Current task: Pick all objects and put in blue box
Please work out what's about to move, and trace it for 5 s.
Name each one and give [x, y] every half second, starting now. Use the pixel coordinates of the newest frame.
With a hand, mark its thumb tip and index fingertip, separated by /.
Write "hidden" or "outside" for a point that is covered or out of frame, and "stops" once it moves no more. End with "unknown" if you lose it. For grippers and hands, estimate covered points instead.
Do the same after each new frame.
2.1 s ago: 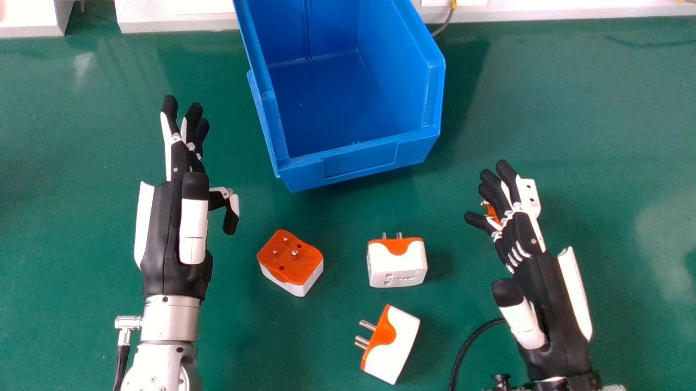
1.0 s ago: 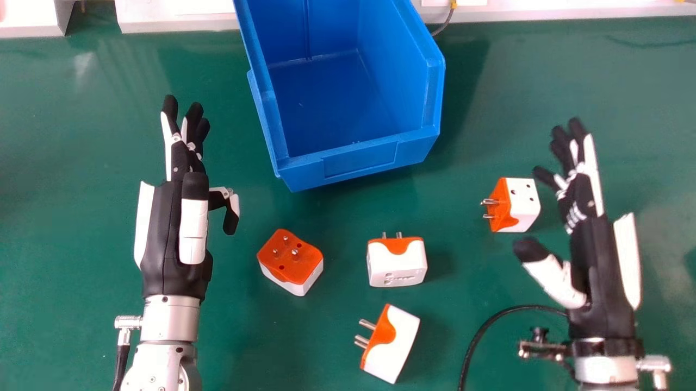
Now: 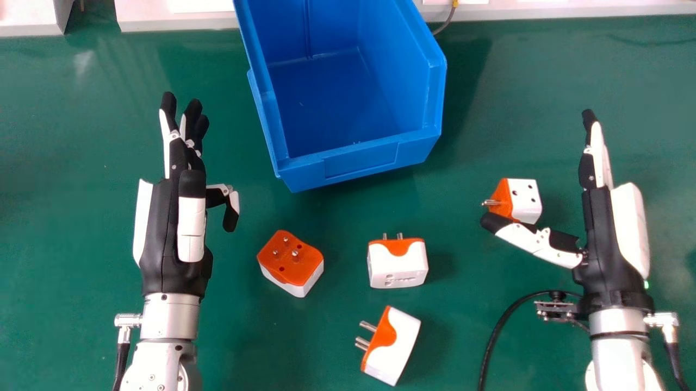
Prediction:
white and orange plug adapter: [513, 205] [513, 205] [513, 205] [512, 204] [512, 204] [513, 204] [512, 204] [506, 204] [507, 182] [498, 130] [458, 43]
right robot hand: [486, 220]/[588, 114] [476, 232]/[569, 126] [467, 244]/[550, 137] [457, 256]/[531, 149] [460, 244]/[537, 144] [470, 241]/[523, 147] [481, 237]/[510, 168] [479, 228]/[505, 173] [478, 207]/[510, 153] [467, 159]/[505, 93] [424, 79]/[470, 16]

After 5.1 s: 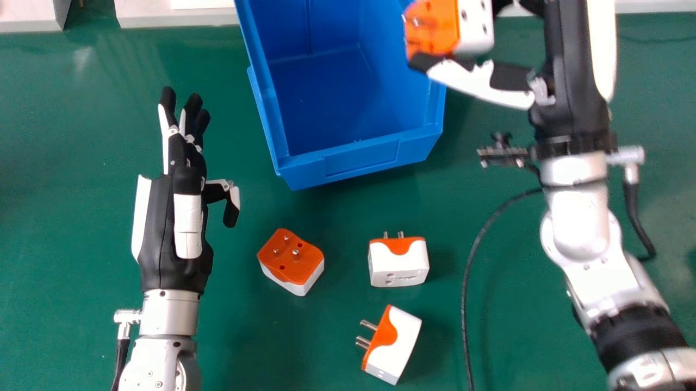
white and orange plug adapter: [448, 24] hidden [353, 1] [349, 16] [344, 31] [336, 72] [334, 78] [333, 78] stops
right robot hand: [414, 61]/[462, 0] [360, 7]/[408, 0] [328, 15]/[370, 0] [324, 35]/[359, 0] [320, 54]/[349, 0] [312, 83]/[330, 2] [311, 82]/[345, 0] [363, 112]/[406, 0] [441, 210]/[477, 36] [462, 280]/[496, 124] [450, 337]/[476, 187]

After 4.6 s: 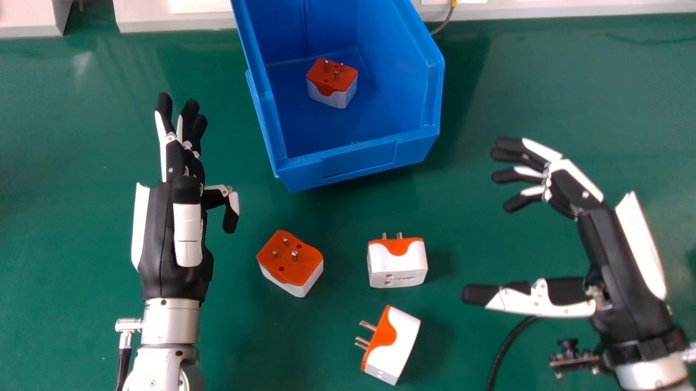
right robot hand: [467, 294]/[500, 142] [446, 348]/[470, 198] [419, 390]/[422, 244] [412, 390]/[411, 251] [397, 390]/[391, 253] [387, 390]/[372, 261] [383, 390]/[365, 264] [381, 390]/[364, 269] [375, 390]/[372, 282] [370, 388]/[376, 305] [372, 372]/[380, 287]

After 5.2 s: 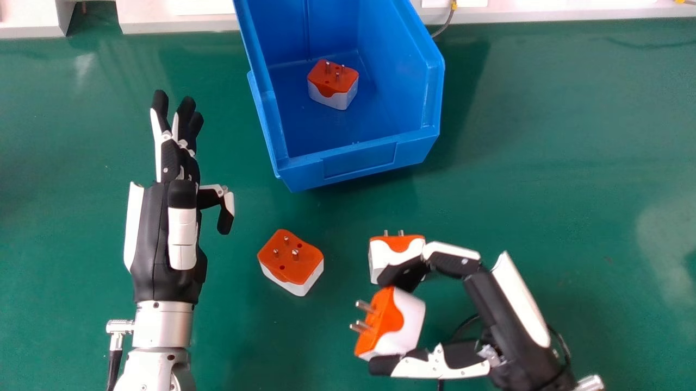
white and orange plug adapter: [389, 325] [410, 225] [386, 83] [354, 19] [337, 3] [335, 14] [339, 41] [321, 52] [302, 63] [284, 74] [286, 75]
right robot hand: [373, 366]/[382, 279] [391, 265]/[418, 177] [363, 122]/[394, 26] [326, 43]/[361, 0] [308, 9]/[346, 0] [303, 17]/[346, 0] [306, 46]/[350, 0] [328, 88]/[361, 12] [351, 131]/[372, 23] [374, 174]/[383, 35] [410, 275]/[417, 136]

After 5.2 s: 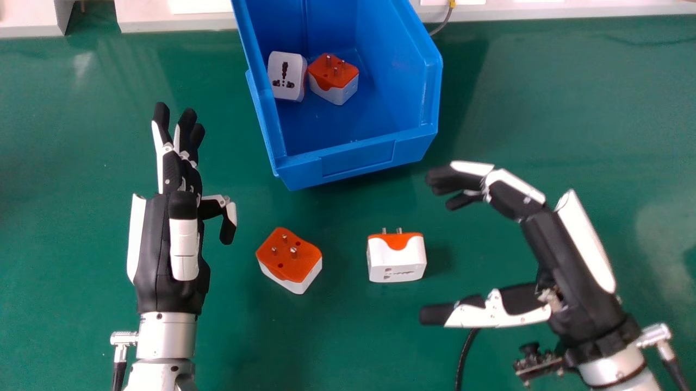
left robot hand: [183, 197]/[161, 106] [182, 200]/[162, 110] [178, 199]/[158, 108] [172, 197]/[152, 106] [167, 196]/[147, 104] stops
right robot hand: [424, 315]/[431, 176] [416, 328]/[419, 186] [406, 330]/[406, 186] [400, 332]/[394, 193] [402, 329]/[397, 195] [402, 322]/[399, 194] [396, 310]/[395, 185] [391, 306]/[390, 180] [386, 303]/[385, 189] [384, 294]/[383, 212] [382, 286]/[382, 231]

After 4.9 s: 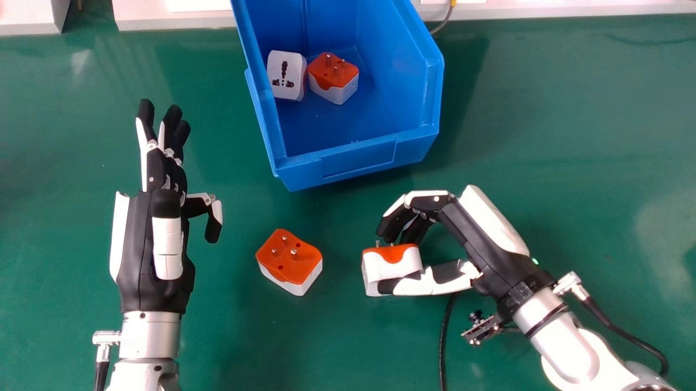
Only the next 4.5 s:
white and orange plug adapter: [391, 269] [391, 269] [391, 269] [389, 264] [386, 257] [383, 251] [396, 263] stops
right robot hand: [382, 287]/[382, 231] [385, 284]/[385, 227] [389, 281]/[389, 223] [389, 290]/[383, 206] [389, 301]/[376, 186] [389, 313]/[369, 165] [414, 279]/[394, 132] [415, 299]/[382, 162] [395, 312]/[362, 172] [391, 323]/[358, 186]

